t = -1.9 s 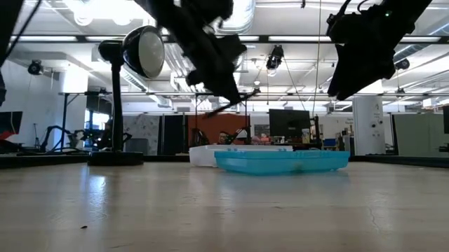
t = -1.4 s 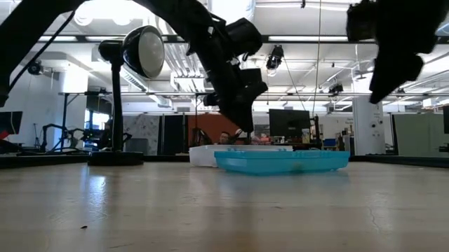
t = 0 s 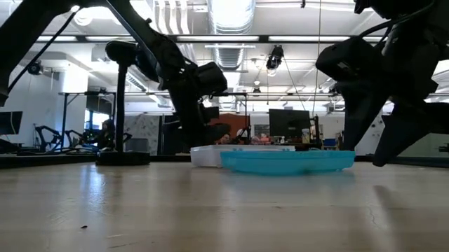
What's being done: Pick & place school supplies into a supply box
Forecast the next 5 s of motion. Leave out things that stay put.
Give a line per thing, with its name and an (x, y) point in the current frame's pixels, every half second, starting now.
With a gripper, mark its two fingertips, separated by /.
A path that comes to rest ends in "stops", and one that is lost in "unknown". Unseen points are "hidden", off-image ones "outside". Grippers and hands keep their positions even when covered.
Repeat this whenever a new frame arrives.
plastic supply box with blue lid: (274, 160) (291, 160) (293, 160) (288, 160) (287, 160) (285, 159) (280, 153) (272, 137) (268, 130) stops
robot's left gripper: (203, 157)/(207, 158) (205, 164)/(210, 165) (237, 118)/(242, 117) (242, 157)/(247, 157) (245, 161)/(250, 161) (241, 163)/(246, 164) (240, 164)/(245, 164) (241, 163)/(246, 164) (245, 140)/(250, 141) (207, 140)/(212, 140) (213, 161)/(218, 160)
robot's right gripper: (349, 150)/(376, 164) (382, 149)/(409, 159) (410, 163)/(447, 179) (390, 160)/(422, 175) (392, 165)/(403, 169) (387, 176)/(388, 175) (365, 162)/(366, 162) (327, 106)/(329, 106) (306, 95)/(308, 95) (306, 95)/(308, 95) (290, 85)/(292, 85)

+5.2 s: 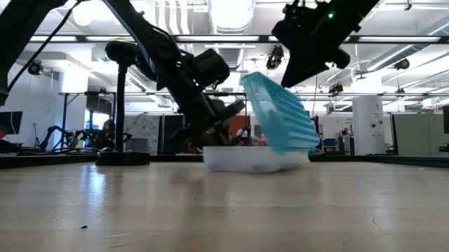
plastic supply box with blue lid: (267, 131) (299, 148) (307, 151) (307, 151) (307, 151) (304, 151) (302, 152) (299, 152) (318, 152) (317, 152) (298, 152)
robot's left gripper: (224, 159)/(229, 157) (242, 156)/(248, 152) (242, 142)/(248, 138) (239, 159)/(246, 154) (241, 152)/(248, 148) (245, 157)/(251, 152) (239, 172)/(245, 170) (241, 158)/(248, 154) (244, 152)/(252, 146) (235, 102)/(242, 96) (199, 107)/(206, 103)
robot's right gripper: (284, 86)/(286, 86) (295, 112)/(297, 112) (291, 119)/(293, 119) (294, 133)/(296, 134) (295, 134)/(297, 135) (295, 134)/(297, 135) (296, 129)/(298, 129) (311, 109)/(313, 109) (297, 110)/(299, 111) (343, 150)/(346, 150) (309, 149)/(312, 150)

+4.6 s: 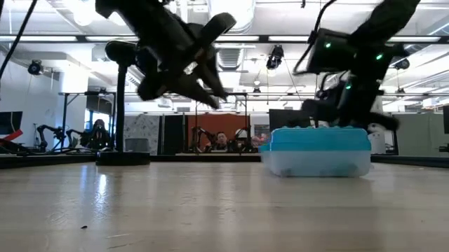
plastic supply box with blue lid: (316, 152) (293, 152) (284, 152) (275, 152) (272, 153) stops
robot's left gripper: (222, 104)/(229, 98) (196, 112)/(203, 108) (189, 121)/(196, 117) (188, 47)/(189, 38) (149, 4)/outside (114, 3)/outside (104, 43)/(98, 33) (99, 52)/(94, 43) (105, 53)/(100, 44) (105, 54)/(100, 45) (104, 61)/(100, 52)
robot's right gripper: (335, 156)/(338, 157) (325, 152)/(327, 153) (311, 146)/(313, 147) (325, 65)/(325, 66) (345, 38)/(346, 40) (353, 28)/(352, 31) (361, 39)/(360, 41) (356, 52)/(355, 54) (348, 64)/(348, 66) stops

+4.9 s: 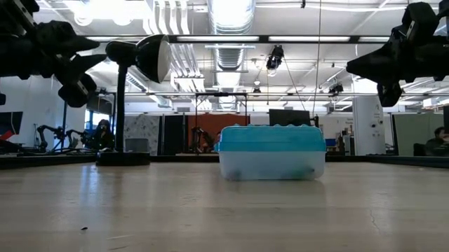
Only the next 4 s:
robot's left gripper: (104, 60)/(100, 51) (98, 56)/(92, 47) (108, 62)/(103, 60) (112, 66)/(108, 64) stops

